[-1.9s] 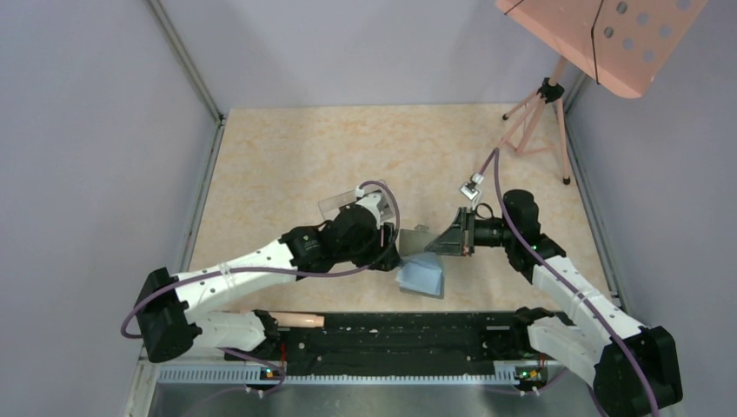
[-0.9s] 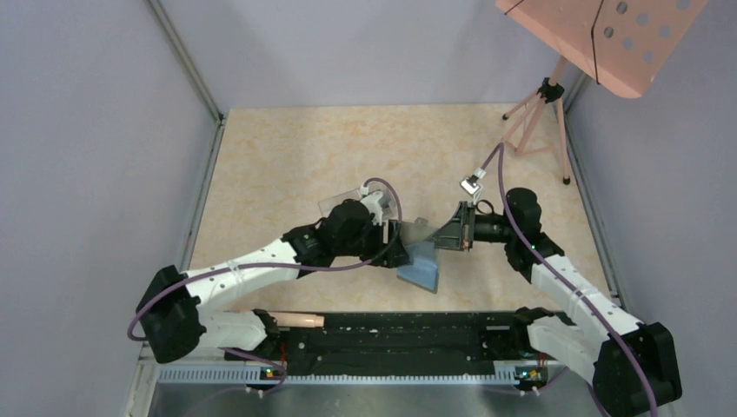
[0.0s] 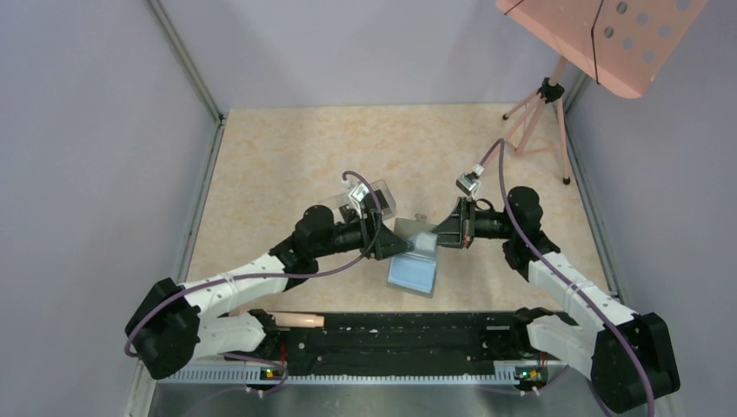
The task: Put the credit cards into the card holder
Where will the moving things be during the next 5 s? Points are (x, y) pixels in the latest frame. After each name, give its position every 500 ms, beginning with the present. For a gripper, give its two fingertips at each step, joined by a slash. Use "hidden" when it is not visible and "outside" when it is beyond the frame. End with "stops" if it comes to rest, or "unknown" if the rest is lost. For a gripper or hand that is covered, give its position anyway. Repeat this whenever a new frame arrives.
grey card holder with blue sleeves: (415, 256) (407, 258) (400, 261) (404, 269) (403, 257) (409, 259) (414, 265) (421, 270) (428, 284) (433, 286) (434, 286)
robot's left gripper: (404, 242)/(413, 245) (409, 240)/(409, 240) (398, 247)/(398, 247) (408, 254)/(408, 254) (399, 254)/(408, 258) (405, 262)/(405, 262) (412, 270)/(413, 270) (389, 256)/(406, 261) (377, 244)/(396, 248) (380, 244)/(400, 246) (378, 263)/(401, 260)
robot's right gripper: (422, 238)/(422, 238) (421, 236)/(422, 238) (427, 231)/(434, 234) (418, 259)/(420, 258) (416, 246)/(416, 246) (418, 245)/(419, 245) (419, 248)/(419, 248) (427, 249)/(427, 249) (435, 271)/(435, 271) (438, 255)/(455, 273) (453, 252)/(477, 266)

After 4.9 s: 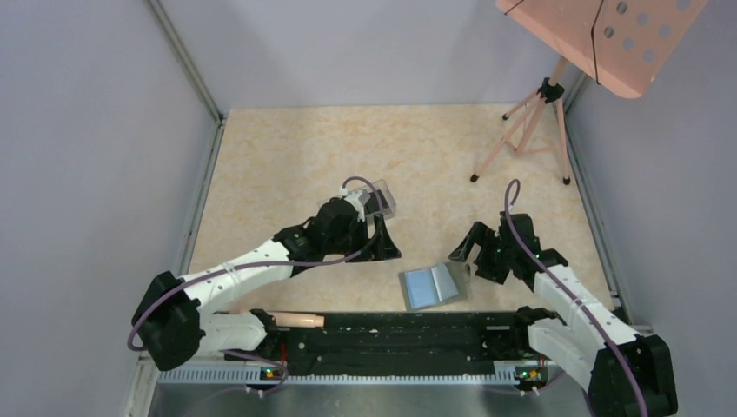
grey card holder with blue sleeves: (434, 286) (434, 286) (438, 287) (434, 286) (421, 277) (415, 274) stops
clear plastic card box: (357, 204) (357, 204) (357, 204) (357, 204) (355, 203) (355, 203) (355, 203) (354, 202) (353, 213) (354, 226) (351, 227)
black credit card: (372, 203) (372, 203) (372, 203) (372, 203) (371, 202) (371, 202) (371, 202) (370, 200) (370, 211) (370, 224) (368, 225)
robot's left gripper: (376, 256)/(399, 254) (386, 282)/(406, 276) (397, 285)/(415, 277) (410, 280)/(415, 278) (398, 269)/(398, 269) (372, 259)/(393, 258) (359, 237)/(380, 236) (355, 253)/(374, 252) (350, 252)/(371, 248) (353, 246)/(373, 240) (351, 233)/(367, 224)
robot's right gripper: (451, 256)/(476, 271) (438, 258)/(447, 261) (438, 278)/(439, 278) (432, 281)/(433, 281) (423, 270)/(424, 271) (415, 255)/(426, 257) (394, 210)/(411, 213) (384, 198)/(391, 199) (391, 213)/(395, 213) (381, 234)/(393, 235) (375, 230)/(390, 231)

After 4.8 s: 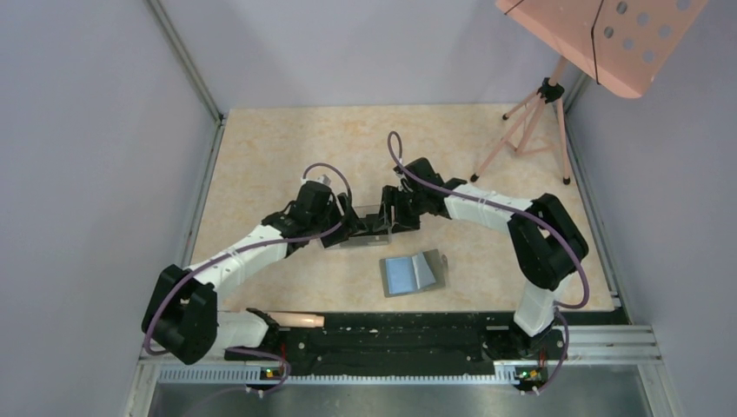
robot's left gripper: (348, 237)/(366, 228) (362, 231)/(372, 226) (366, 226)/(374, 223) (359, 224)/(372, 220) (356, 234)/(366, 231) (358, 235)/(369, 232) (355, 235)/(364, 233) (360, 234)/(360, 234) (360, 232)/(360, 232) (362, 229)/(362, 229) (364, 228)/(367, 227)

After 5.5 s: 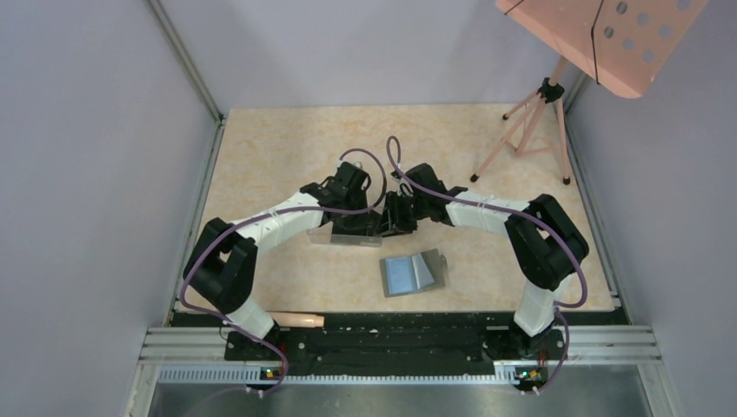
black credit card: (364, 222) (366, 221) (368, 202) (372, 200) (385, 206) (385, 205) (386, 208) (381, 210) (392, 208) (399, 207) (404, 209)
robot's left gripper: (368, 226)/(371, 225) (374, 230)/(374, 230) (370, 212)/(370, 212) (364, 213)/(364, 213) (383, 213)/(383, 213) (381, 211)/(381, 211) (381, 214)/(381, 214) (375, 216)/(375, 216) (392, 215)/(392, 215) (394, 208)/(394, 208) (373, 213)/(389, 210)
robot's right gripper: (375, 234)/(381, 235) (375, 234)/(381, 235) (378, 219)/(394, 221) (388, 214)/(402, 218) (385, 208)/(391, 212) (390, 209)/(390, 209) (394, 212)/(395, 212) (393, 205)/(403, 209) (393, 204)/(398, 210) (398, 202)/(398, 202) (400, 202)/(401, 202)

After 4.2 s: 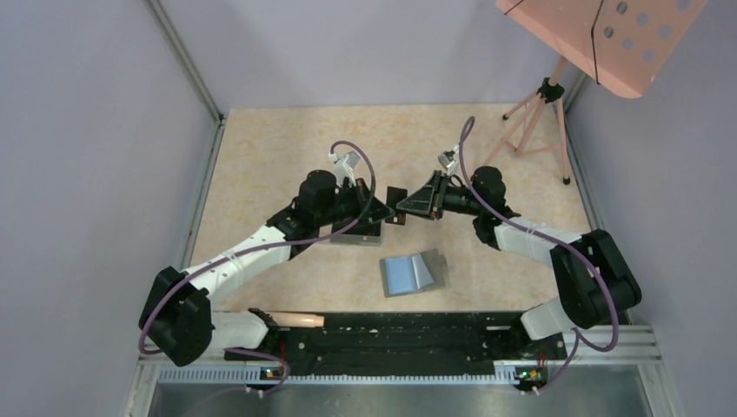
black credit card: (396, 205) (401, 208) (407, 211) (412, 217) (417, 226) (415, 242) (411, 260) (416, 266) (425, 267) stops
robot's left gripper: (394, 212)/(394, 212) (389, 211)/(398, 209) (361, 209)/(378, 206) (358, 211)/(375, 208) (358, 211)/(374, 207) (361, 221)/(377, 217) (368, 253)/(383, 248) (373, 279)/(385, 276) (378, 280)/(379, 280) (377, 280)/(382, 279) (382, 277)/(388, 276)
robot's right gripper: (396, 205)/(397, 207) (397, 204)/(397, 204) (408, 203)/(408, 203) (414, 215)/(414, 215) (422, 226)/(422, 226) (421, 225)/(421, 225) (413, 249)/(413, 249) (420, 266)/(420, 266) (428, 268)/(428, 268) (427, 262)/(427, 262) (430, 261)/(430, 261)

